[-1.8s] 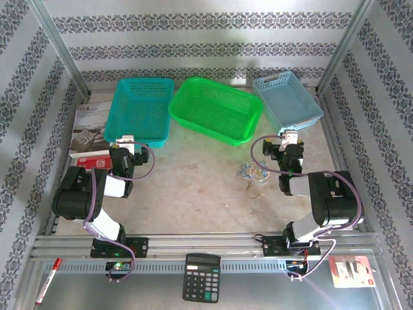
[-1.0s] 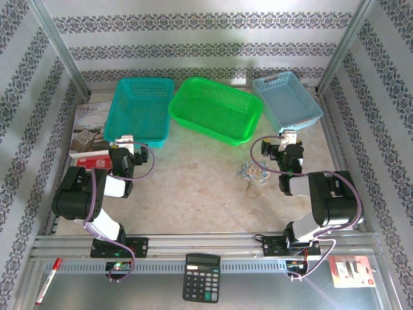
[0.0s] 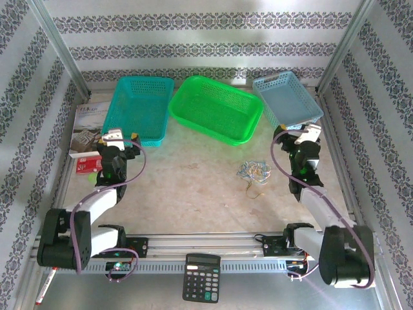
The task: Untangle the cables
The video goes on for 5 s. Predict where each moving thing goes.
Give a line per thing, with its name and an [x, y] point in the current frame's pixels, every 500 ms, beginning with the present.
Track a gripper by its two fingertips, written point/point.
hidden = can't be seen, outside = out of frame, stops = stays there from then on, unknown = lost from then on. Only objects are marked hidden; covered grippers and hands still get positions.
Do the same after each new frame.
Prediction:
green basket: [216, 109] [216, 109] [218, 108] [223, 104] stops
yellow cable: [252, 187] [252, 187] [252, 187] [252, 187] [252, 187] [252, 187] [252, 186] [252, 186] [252, 185] [241, 178] [227, 168]
yellow cable: [255, 172] [255, 172] [255, 172] [255, 172] [255, 172] [255, 172] [255, 172] [255, 172] [255, 172] [244, 173] [230, 173]
blue cable: [252, 171] [252, 171] [252, 171] [252, 171] [252, 171] [252, 171] [252, 171] [252, 171] [252, 171] [242, 172] [229, 172]
tangled cable bundle: [254, 172] [254, 172] [254, 172] [254, 172] [254, 172] [254, 172] [254, 172] [254, 172] [254, 172] [244, 173] [230, 174]
robot's left gripper: [108, 138]/[132, 135] [106, 135]/[130, 127] [127, 131]/[150, 126] [130, 128]/[153, 124] [145, 132]/[167, 128] [164, 140]/[184, 138] [170, 143]/[191, 142] [171, 143]/[192, 141] [171, 143]/[192, 142] [170, 143]/[191, 141] [166, 144]/[188, 143]
robot's right gripper: [283, 126]/[305, 132] [250, 127]/[265, 131] [198, 152]/[212, 152] [226, 128]/[239, 132] [236, 146]/[251, 149] [248, 185]/[262, 188] [253, 194]/[266, 202] [253, 191]/[260, 197] [252, 191]/[258, 197] [253, 187]/[253, 187] [221, 154]/[221, 154]

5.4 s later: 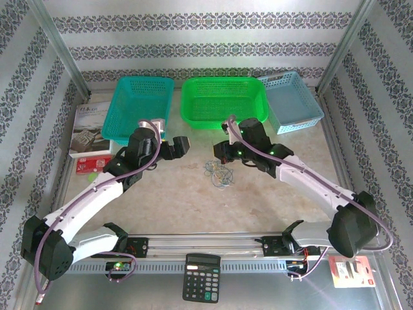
light blue basket: [289, 102] [289, 102] [289, 102] [289, 102] [289, 102] [289, 102] [289, 102] [289, 102] [292, 110] [296, 122] [296, 122]
yellow cable: [216, 160] [214, 152] [206, 141] [199, 132] [250, 101] [277, 90] [282, 98] [284, 110] [283, 117] hidden [287, 132]
yellow cable: [219, 173] [219, 172] [213, 170] [207, 172] stops
robot's left gripper: [166, 141]/[186, 140] [169, 147]/[189, 147] [174, 160]/[192, 164] [181, 157]/[198, 163] [178, 150]/[196, 155] [180, 138]/[199, 142] [182, 136]/[201, 140] [181, 134]/[200, 139] [177, 133]/[196, 137] [175, 132]/[193, 137] [176, 136]/[195, 140]
robot's right gripper: [213, 150]/[213, 150] [213, 143]/[213, 143] [207, 131]/[207, 131] [203, 123]/[203, 123] [255, 83]/[255, 83] [293, 76]/[293, 76] [290, 92]/[290, 92] [288, 111]/[288, 111] [286, 130]/[286, 130] [286, 135]/[286, 135] [297, 109]/[301, 112]

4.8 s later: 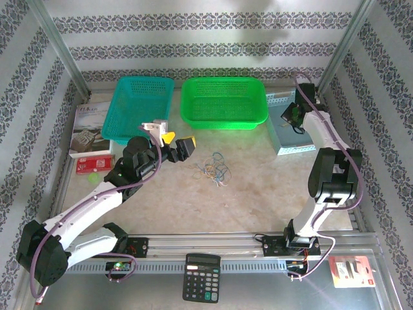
robot's left gripper: [175, 134]/[194, 138] [176, 138]/[195, 142] [171, 142]/[191, 144] [166, 155]/[185, 153] [165, 166]/[184, 161] [151, 167]/[167, 155] [148, 163]/[162, 150] [148, 162]/[162, 149] [152, 158]/[165, 145] [162, 152]/[173, 140] [178, 156]/[189, 154]
robot's right gripper: [294, 120]/[294, 120] [295, 106]/[303, 112] [269, 103]/[278, 107] [225, 128]/[234, 129] [203, 163]/[212, 162] [192, 174]/[201, 168] [195, 176]/[203, 168] [196, 173]/[199, 170] [194, 161]/[194, 161] [197, 152]/[197, 152] [203, 154]/[204, 154]

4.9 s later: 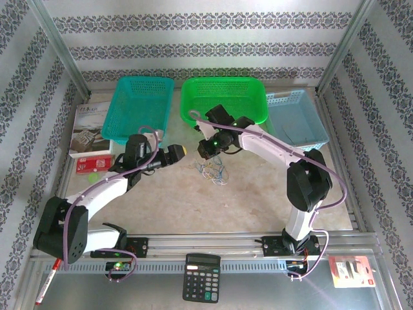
yellow cable: [205, 168] [205, 168] [205, 168] [206, 167] [205, 167] [205, 167] [205, 167] [204, 163] [200, 145] [195, 127] [228, 116]
robot's left gripper: [174, 155]/[185, 151] [189, 153]/[197, 154] [197, 153]/[202, 154] [203, 151]/[203, 151] [196, 149]/[196, 149] [195, 148]/[195, 148] [195, 147]/[195, 147] [196, 147]/[196, 147] [199, 144]/[201, 142] stops
robot's right gripper: [201, 154]/[201, 154] [207, 155]/[207, 155] [207, 155]/[207, 155] [206, 154]/[211, 152] [222, 143]/[234, 144] [210, 146]/[223, 148] [209, 147]/[219, 150] [211, 148]/[211, 148] [201, 121]/[201, 121] [199, 116]/[199, 116] [250, 94]/[250, 94]

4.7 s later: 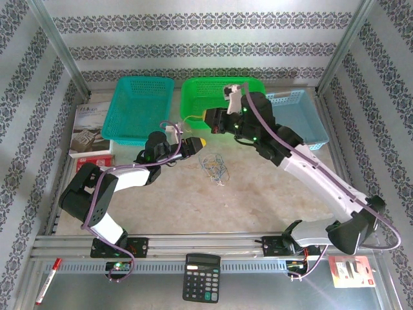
yellow cable: [193, 120] [251, 114] [288, 113] [289, 121] [285, 124] [285, 124] hidden [285, 124] stops
robot's left gripper: [201, 144]/[205, 142] [197, 142]/[204, 140] [193, 140]/[204, 138] [192, 139]/[204, 137] [190, 139]/[203, 138] [187, 139]/[200, 138] [173, 148]/[190, 144] [160, 147]/[177, 140] [158, 148]/[175, 141] [159, 149]/[176, 142] [164, 156]/[180, 150]
robot's right gripper: [204, 113]/[204, 114] [275, 93]/[276, 93] [306, 94]/[306, 94] [308, 103]/[309, 103] [298, 92]/[315, 106] [293, 90]/[305, 103] [219, 129]/[228, 131] [193, 151]/[202, 149] [194, 153]/[201, 151] [198, 151]/[198, 151] [198, 135]/[199, 135]

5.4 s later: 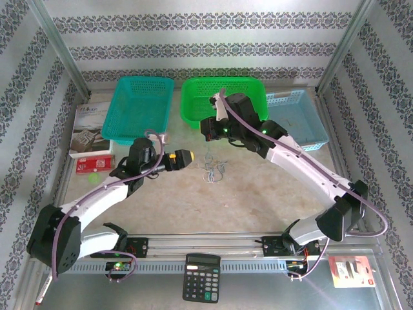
blue cable: [210, 159] [209, 154] [208, 142] [210, 125] [225, 103] [235, 93] [245, 82] [256, 71] [247, 83] [238, 95] [229, 107]
robot's left gripper: [178, 157]/[193, 155] [196, 156]/[211, 160] [204, 156]/[213, 158] [205, 161]/[211, 162] [203, 168]/[208, 169] [203, 168]/[208, 169] [203, 171]/[206, 172] [200, 168]/[210, 169] [193, 157]/[208, 161] [184, 151]/[202, 154] [184, 151]/[201, 153]
robot's right gripper: [201, 126]/[201, 126] [202, 119]/[202, 119] [204, 102]/[204, 102] [213, 71]/[214, 71] [241, 29]/[241, 30] outside outside outside outside [244, 0]/[244, 0] [223, 61]/[223, 61]

